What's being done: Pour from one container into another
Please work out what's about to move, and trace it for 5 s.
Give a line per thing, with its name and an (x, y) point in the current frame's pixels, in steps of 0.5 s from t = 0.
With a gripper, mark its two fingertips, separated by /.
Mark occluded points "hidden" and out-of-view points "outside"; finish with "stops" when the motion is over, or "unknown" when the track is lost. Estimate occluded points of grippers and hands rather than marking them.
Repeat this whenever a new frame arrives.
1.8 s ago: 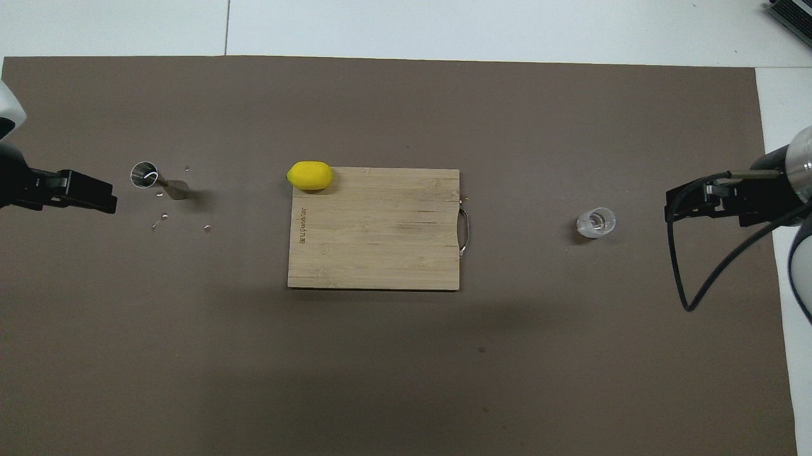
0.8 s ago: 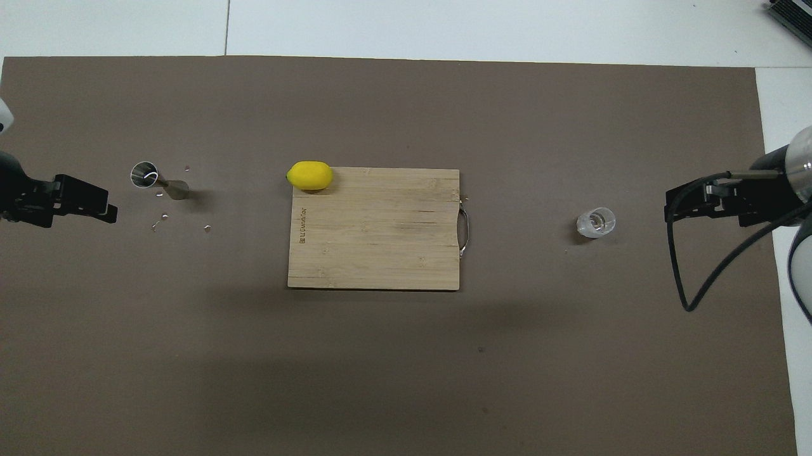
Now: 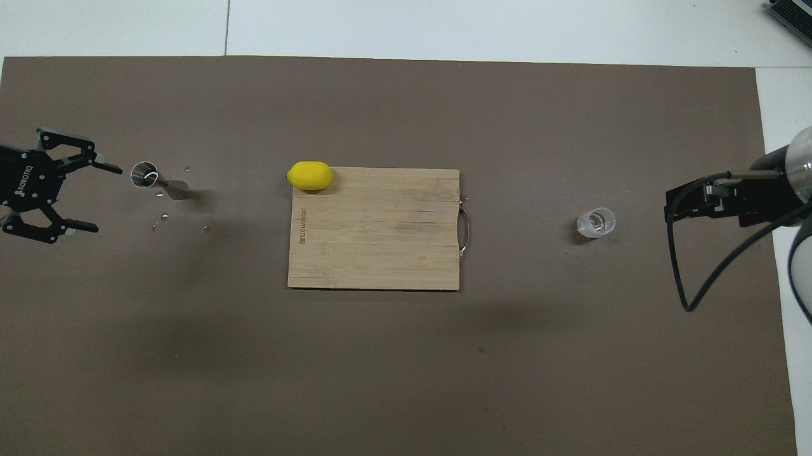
metal jigger: (157, 181) (157, 181) (157, 181) (157, 181) (157, 181) (157, 181) (158, 182) (159, 182) (166, 171) (226, 153) (330, 152)
robot's left gripper: (113, 165)/(97, 220) (93, 142)/(104, 190) (97, 148)/(117, 185) (110, 156)/(129, 195) (124, 158)/(142, 199) (136, 157)/(153, 198) (141, 162)/(154, 192) (144, 166)/(153, 187) (143, 155)/(152, 178) (207, 132)/(214, 160) (334, 125)/(344, 153)

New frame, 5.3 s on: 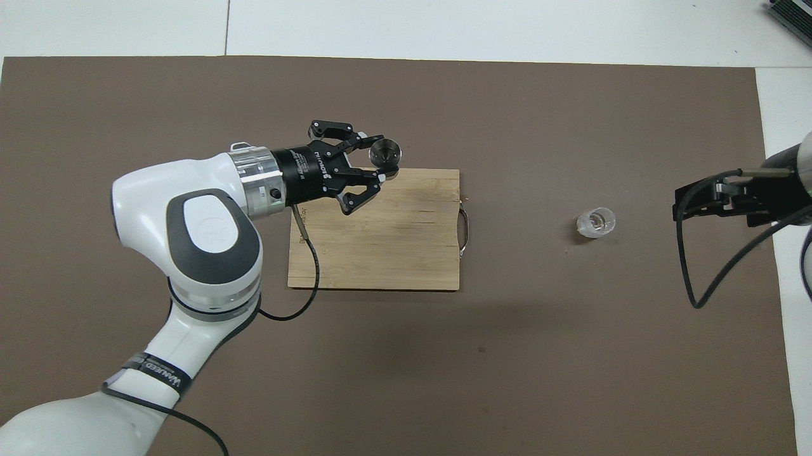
metal jigger: (386, 155) (421, 180) (428, 185) (426, 187) (423, 190) stops
robot's left gripper: (381, 138)/(394, 164) (417, 168)/(429, 191) (424, 170)/(435, 193) (423, 172)/(434, 195) (414, 166)/(433, 203) (419, 157)/(438, 205) (348, 148)/(354, 204) (235, 131)/(230, 188) (169, 127)/(137, 173) (154, 175)/(97, 189) (118, 209)/(51, 211)
robot's right gripper: (750, 218)/(680, 212) (748, 219)/(678, 214) (748, 220)/(678, 209) (736, 223)/(675, 188) (715, 217)/(680, 164) (684, 214)/(667, 163) (647, 219)/(644, 173) (626, 234)/(625, 190) (611, 238)/(610, 195) (598, 241)/(596, 198) (595, 239)/(593, 199)

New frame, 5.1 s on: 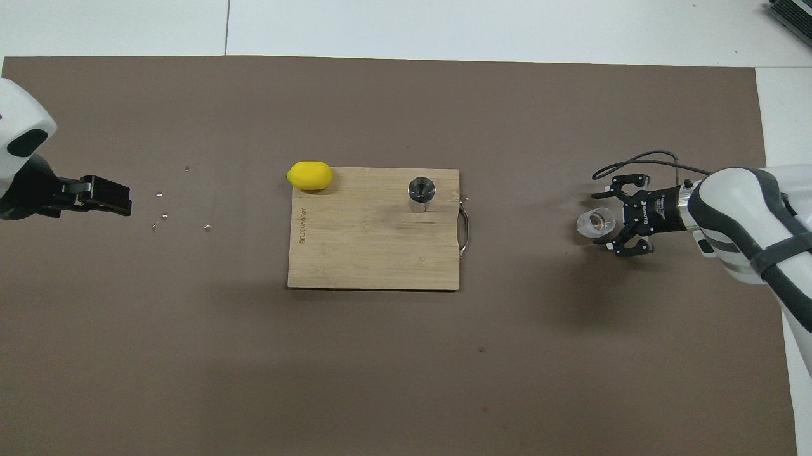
small clear glass: (596, 223) (594, 215) (586, 203) (550, 179) (513, 178) (505, 181) (497, 178) (466, 172) hidden hidden hidden
robot's right gripper: (594, 238)/(593, 199) (586, 225)/(587, 202) (586, 212)/(588, 188) (542, 191)/(542, 165) (503, 193)/(498, 166) (512, 198)/(500, 173) (490, 192)/(480, 167) (466, 191)/(456, 167) (461, 202)/(448, 180) (459, 198)/(446, 175) (460, 193)/(446, 171)

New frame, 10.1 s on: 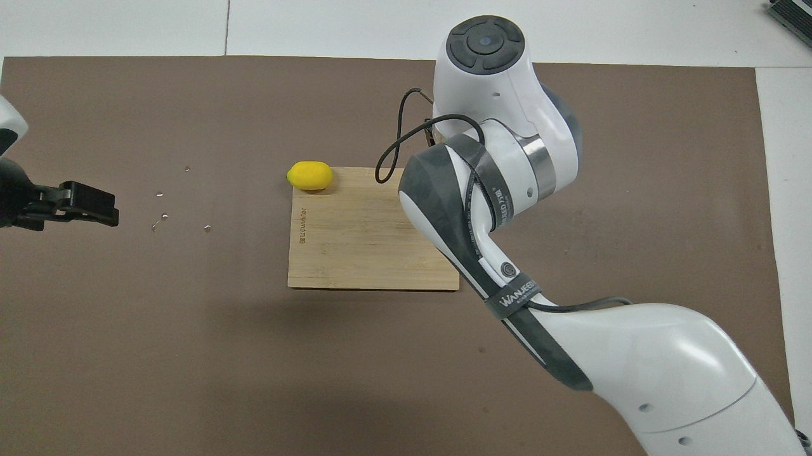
small clear glass: hidden (505, 151) (550, 171) (590, 197) (610, 217) (618, 229) stops
robot's left gripper: (110, 216)/(40, 221) (110, 216)/(40, 221) (110, 216)/(40, 221) (111, 216)/(40, 221) (114, 217)/(44, 221) (115, 217)/(44, 221) (115, 217)/(44, 221) (117, 219)/(47, 223) (121, 210)/(51, 215) (194, 190)/(128, 204) (190, 192)/(121, 194)
robot's right gripper: (471, 183)/(454, 162) (504, 168)/(489, 146) (551, 183)/(536, 162) (597, 213)/(580, 193) (616, 232)/(598, 213) (619, 240)/(603, 222) (621, 247)/(605, 228) (642, 250)/(611, 216) (668, 230)/(636, 196) (663, 207)/(619, 181) (675, 188)/(620, 167)

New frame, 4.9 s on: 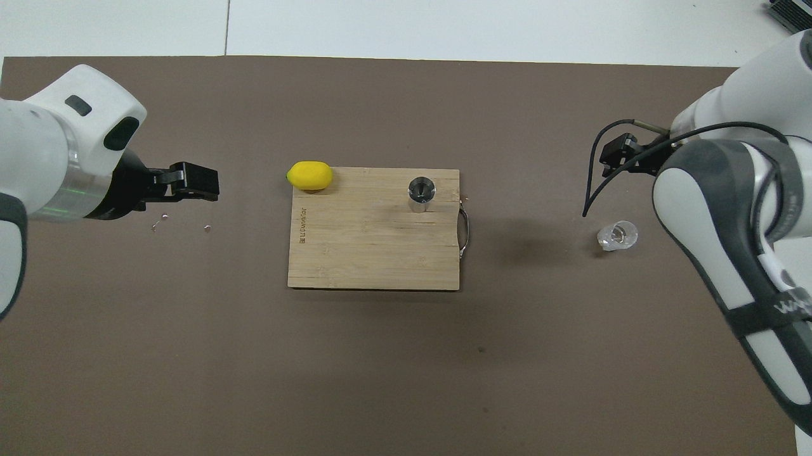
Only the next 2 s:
robot's left gripper: (204, 191)/(137, 199) (137, 199)/(66, 190) (119, 200)/(49, 194) (118, 208)/(49, 203) (123, 213)/(54, 207)
robot's right gripper: (664, 191)/(611, 170) (731, 181)/(665, 169) (746, 201)/(677, 194) (739, 211)/(670, 205) (736, 213)/(668, 207)

